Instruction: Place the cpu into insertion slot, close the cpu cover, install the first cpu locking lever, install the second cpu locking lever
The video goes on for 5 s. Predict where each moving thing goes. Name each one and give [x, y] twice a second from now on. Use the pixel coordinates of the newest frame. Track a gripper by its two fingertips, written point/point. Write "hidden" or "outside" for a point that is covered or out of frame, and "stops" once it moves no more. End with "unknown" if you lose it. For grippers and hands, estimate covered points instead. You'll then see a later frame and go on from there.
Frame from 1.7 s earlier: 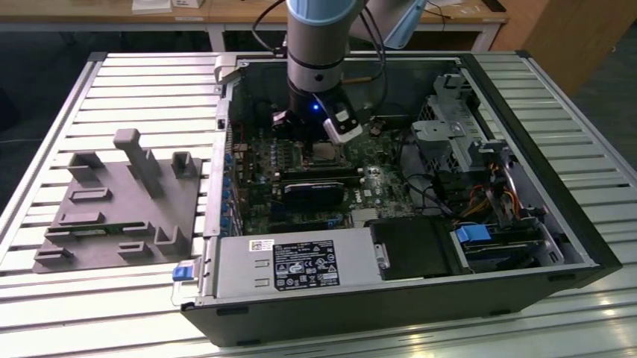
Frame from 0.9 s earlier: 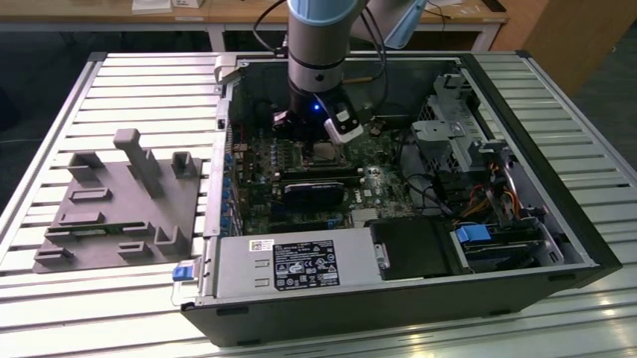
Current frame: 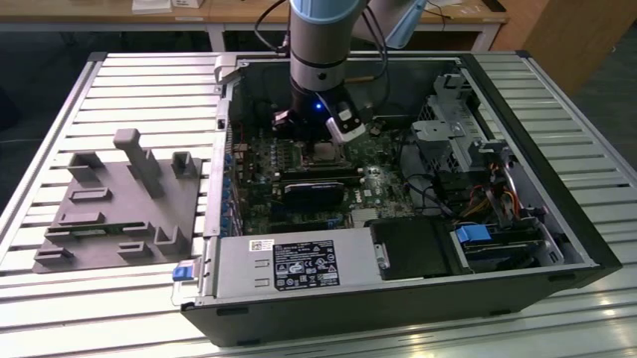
gripper: [310, 154]/[310, 154] [310, 152]/[310, 152] [313, 151]/[313, 151] [322, 151]/[321, 151] [325, 150]/[324, 150] [325, 147]/[325, 147] [326, 143]/[326, 143] stops

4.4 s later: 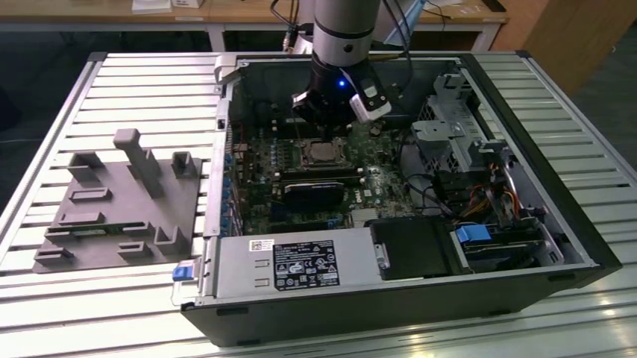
gripper: [326, 142]/[326, 142] [326, 142]/[326, 142] [324, 142]/[324, 142] [317, 142]/[316, 142] [307, 143]/[307, 143] [299, 143]/[298, 143] [294, 142]/[293, 142] [291, 138]/[290, 138] [288, 132]/[287, 132] stops

